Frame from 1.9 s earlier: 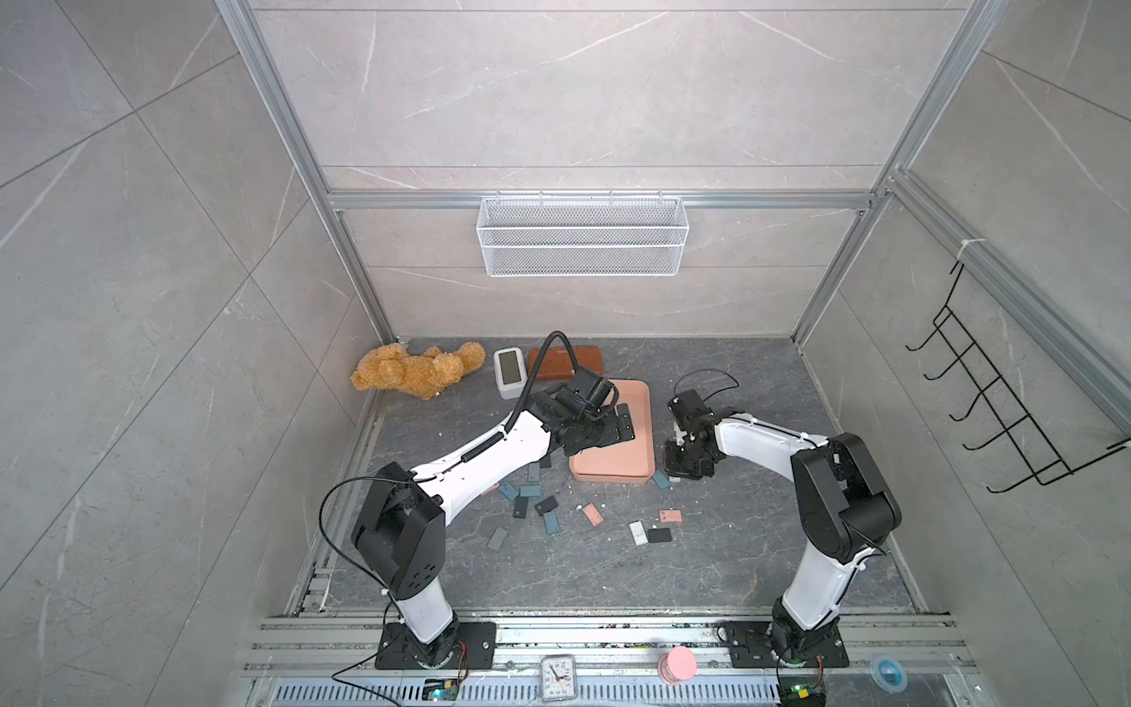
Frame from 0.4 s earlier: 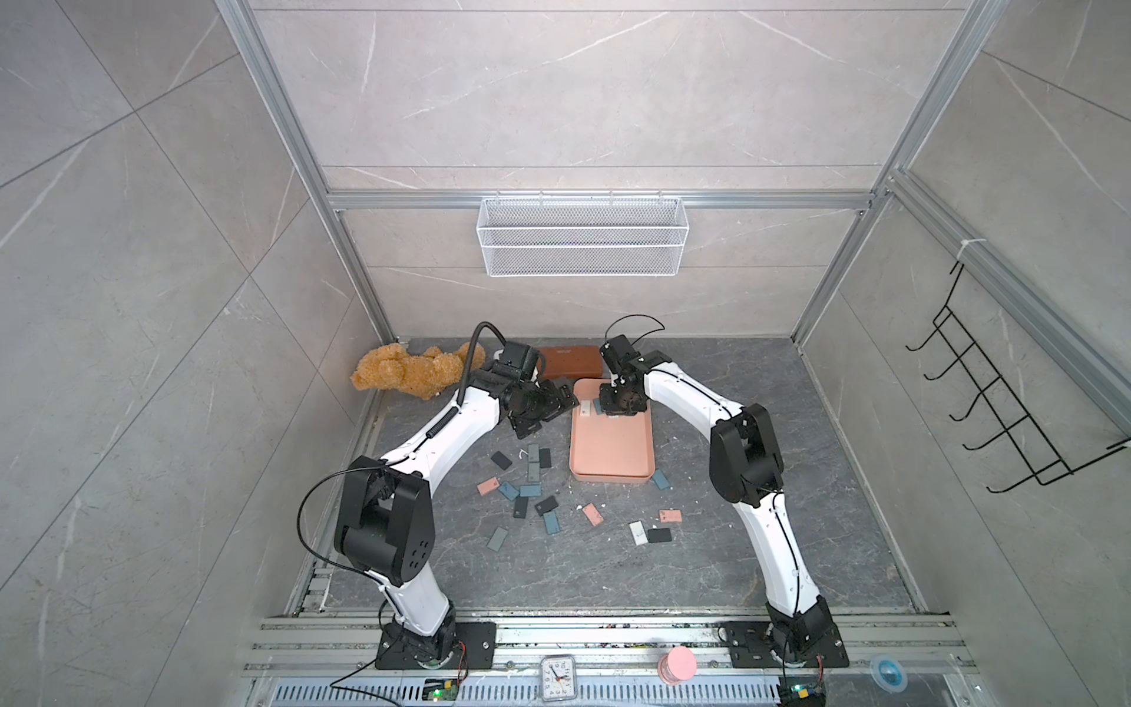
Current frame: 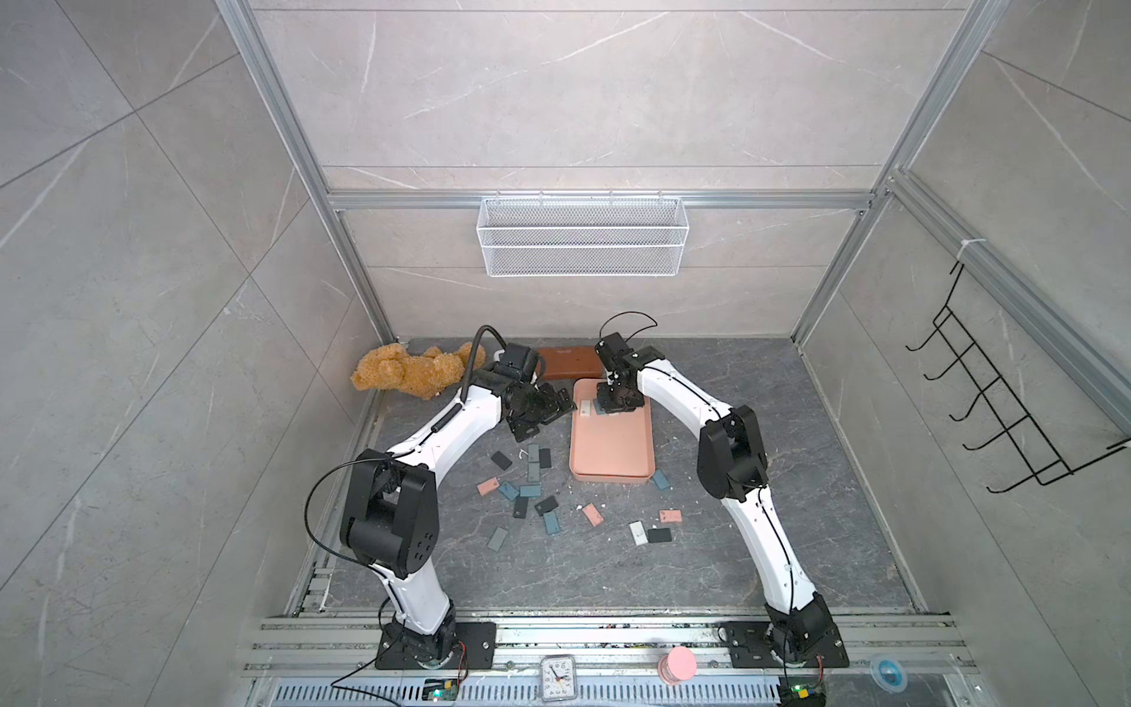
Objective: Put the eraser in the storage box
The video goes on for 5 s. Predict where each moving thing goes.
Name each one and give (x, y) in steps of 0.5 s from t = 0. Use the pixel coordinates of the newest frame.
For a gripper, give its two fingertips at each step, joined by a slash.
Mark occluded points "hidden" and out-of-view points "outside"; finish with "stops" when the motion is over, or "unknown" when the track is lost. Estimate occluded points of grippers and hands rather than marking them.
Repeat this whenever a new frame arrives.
black eraser: (502, 461) (502, 461) (502, 461) (502, 461) (502, 461) (502, 461) (502, 461) (502, 461) (502, 461) (512, 453) (522, 446)
robot's left gripper: (540, 429)/(576, 407) (540, 427)/(575, 405) (540, 427)/(575, 405) (518, 435)/(557, 417) (487, 474)/(529, 459) (481, 463)/(516, 445) (490, 458)/(518, 443) (488, 462)/(513, 448) (493, 465)/(512, 455) (500, 463)/(510, 458) (510, 458)/(518, 456)
robot's right gripper: (607, 408)/(617, 408) (605, 407)/(615, 406) (604, 407)/(619, 405) (612, 416)/(638, 413) (603, 445)/(644, 438) (583, 474)/(624, 461) (583, 473)/(624, 460) (583, 473)/(625, 461) (589, 478)/(631, 465) (593, 470)/(635, 458) (613, 451)/(656, 446)

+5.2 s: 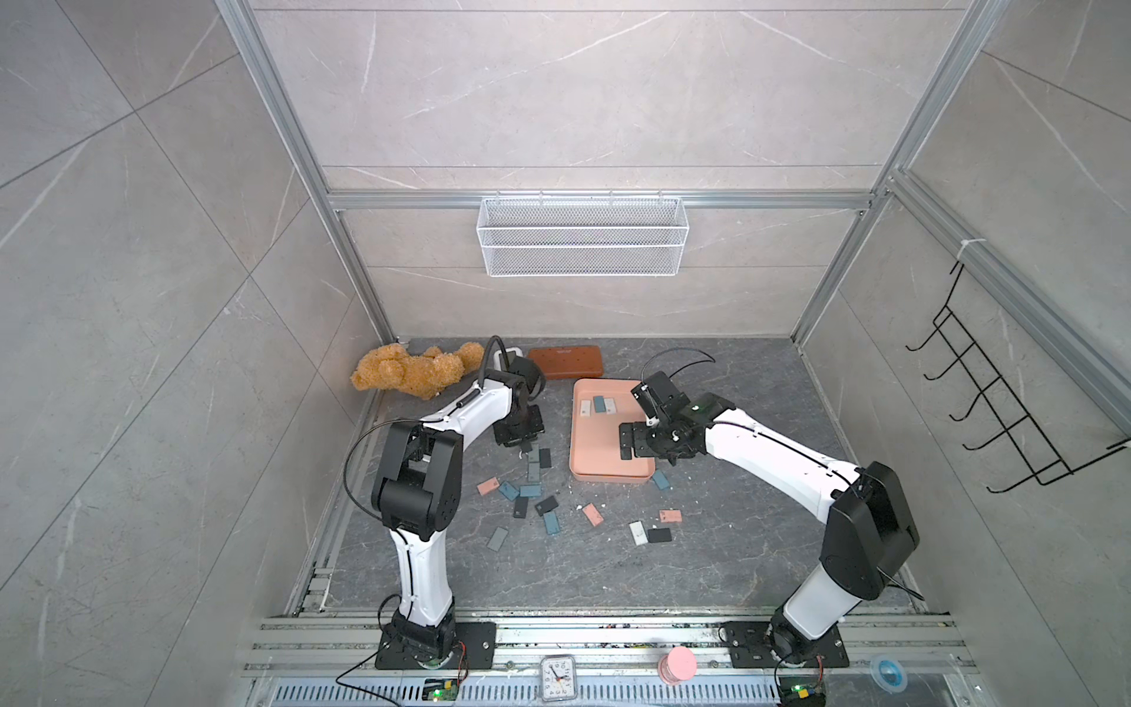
black eraser: (525, 444) (566, 407) (600, 399) (615, 399) (622, 403) stops
robot's left gripper: (521, 442)/(529, 440) (562, 396)/(570, 394) (599, 393)/(607, 391) (615, 393)/(622, 390) (620, 397)/(627, 394) (620, 399)/(626, 396) (617, 401)/(627, 397) (616, 403)/(629, 398) (612, 406)/(635, 398) (602, 392)/(637, 380) (577, 431)/(618, 418)
robot's right gripper: (622, 447)/(665, 447) (639, 440)/(682, 447) (653, 437)/(695, 449) (661, 444)/(703, 456) (666, 446)/(708, 459) (666, 446)/(708, 459) (666, 448)/(709, 461) (667, 448)/(709, 462) (672, 463)/(713, 473) (669, 483)/(706, 488) (652, 495)/(685, 496)

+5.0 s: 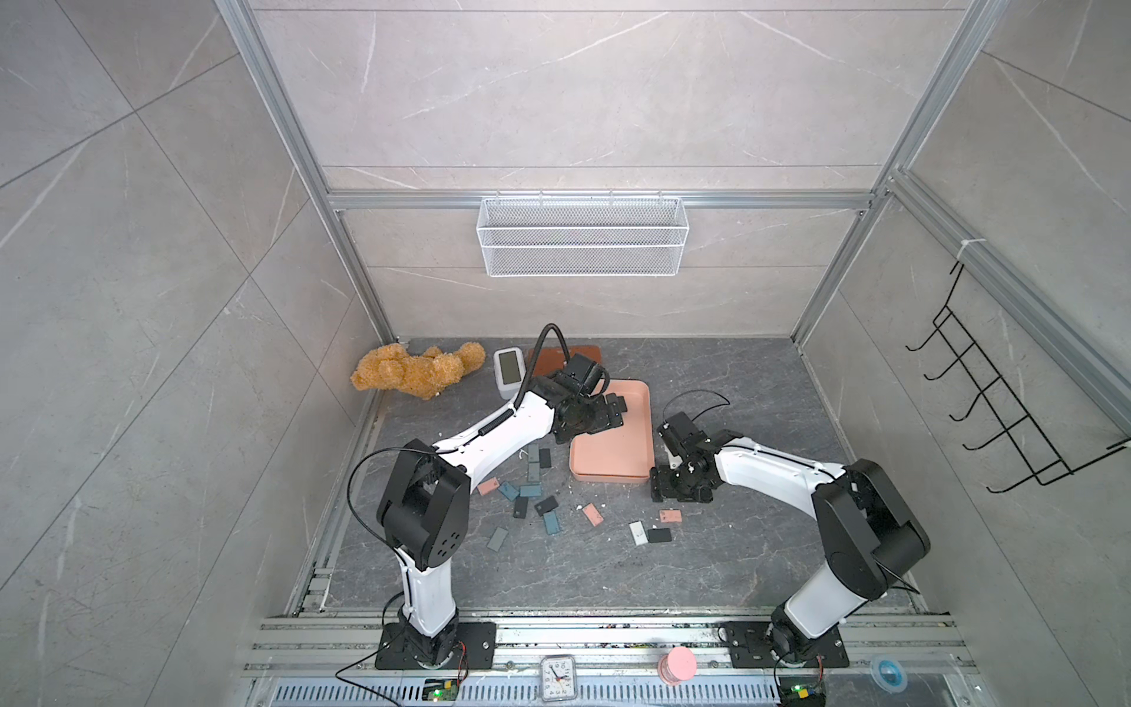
robot's left gripper: (577, 431)/(618, 418) (577, 430)/(618, 417) (577, 430)/(618, 417) (577, 430)/(618, 417) (579, 421)/(621, 408) (562, 417)/(602, 402) (547, 415)/(586, 399) (547, 419)/(585, 402) stops
robot's right gripper: (652, 495)/(685, 496) (650, 488)/(676, 487) (656, 484)/(673, 482) (659, 483)/(669, 482) (654, 438)/(663, 438) (631, 415)/(639, 414) (624, 405)/(633, 405) (627, 404)/(636, 403) stops

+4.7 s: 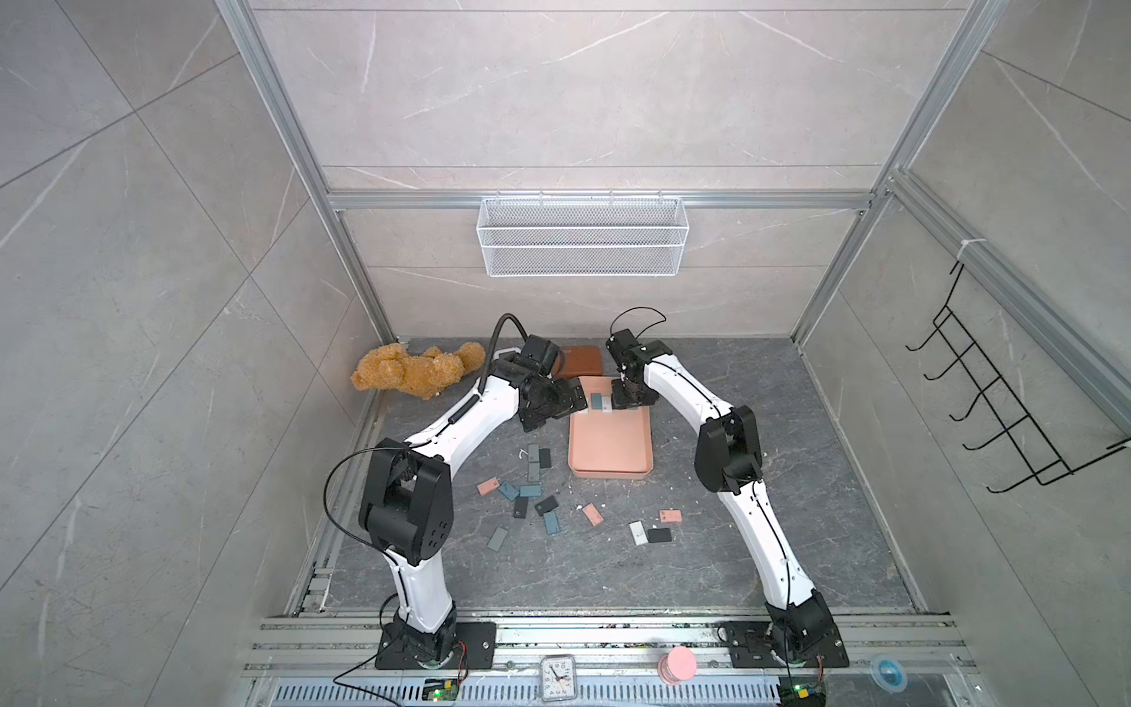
robot's left gripper: (547, 420)/(586, 404) (538, 427)/(578, 411) (505, 427)/(549, 417) (469, 473)/(511, 459) (457, 502)/(499, 485) (455, 520)/(496, 501) (456, 510)/(495, 491) (452, 508)/(489, 487) (456, 496)/(492, 477) (462, 487)/(486, 477) (469, 482)/(479, 478)
robot's right gripper: (623, 404)/(640, 402) (628, 398)/(648, 396) (635, 416)/(668, 414) (611, 453)/(654, 447) (582, 477)/(625, 465) (578, 483)/(621, 470) (580, 482)/(624, 470) stops

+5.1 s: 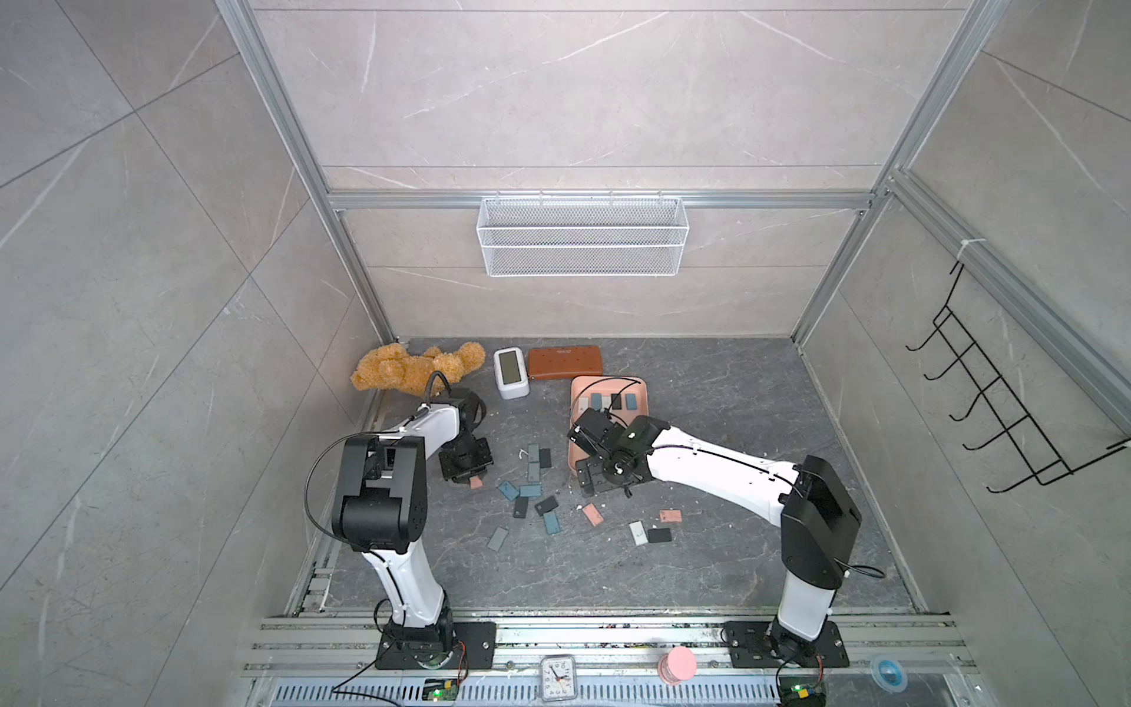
pink eraser: (475, 479) (482, 472) (535, 426) (571, 415) (585, 417) stops
robot's left gripper: (470, 482)/(479, 478) (480, 471)/(488, 468) (533, 420)/(541, 418) (566, 416)/(574, 415) (585, 414)/(593, 413) (582, 422)/(589, 421) (578, 422)/(587, 422) (576, 422)/(589, 422) (575, 417)/(597, 415) (575, 411)/(613, 399) (555, 442)/(594, 422)
robot's right gripper: (588, 481)/(633, 470) (592, 464)/(637, 457) (625, 445)/(671, 448) (637, 449)/(682, 457) (646, 450)/(691, 461) (648, 454)/(692, 465) (649, 455)/(693, 466) (649, 455)/(693, 465) (648, 453)/(692, 462) (652, 458)/(696, 462) (641, 493)/(680, 490)

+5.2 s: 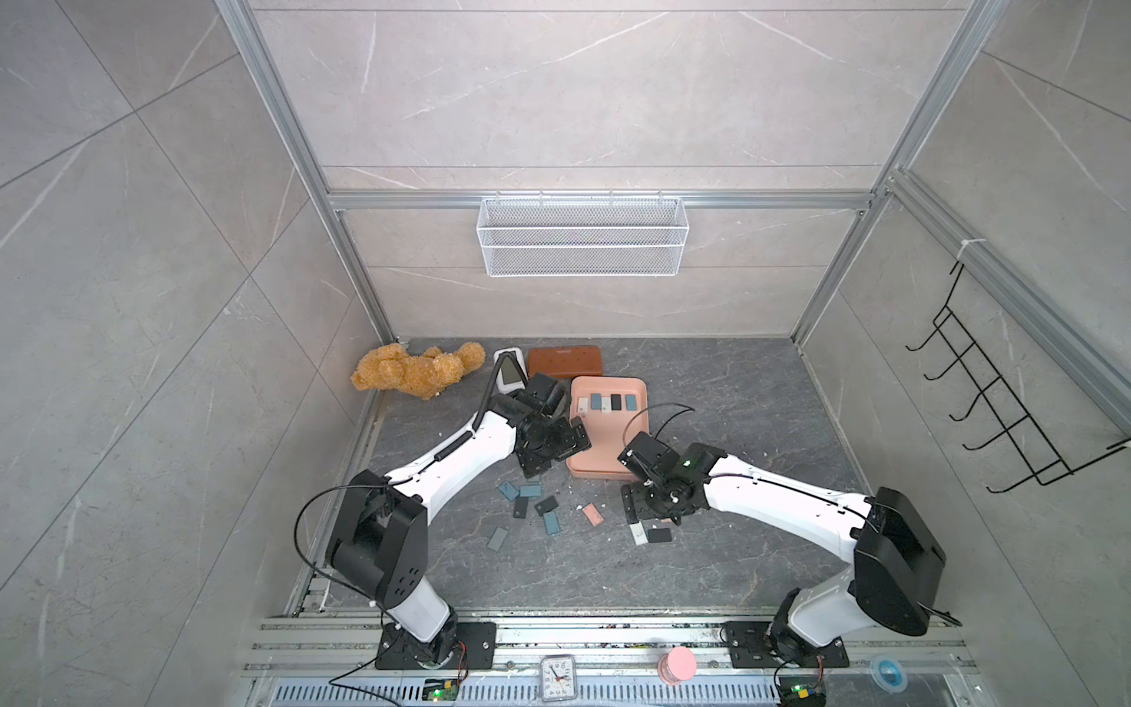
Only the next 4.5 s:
white eraser: (638, 532) hidden hidden hidden hidden hidden hidden (595, 434) stops
robot's left gripper: (548, 467)/(588, 446) (539, 500)/(577, 476) (542, 498)/(579, 473) (542, 499)/(579, 473) (544, 500)/(580, 475) (550, 468)/(584, 441) (537, 449)/(566, 419) stops
robot's right gripper: (628, 510)/(665, 505) (622, 534)/(649, 529) (623, 537)/(647, 531) (621, 537)/(642, 531) (622, 537)/(637, 533) (626, 511)/(636, 509) (607, 451)/(618, 451) (587, 427)/(597, 427) stops

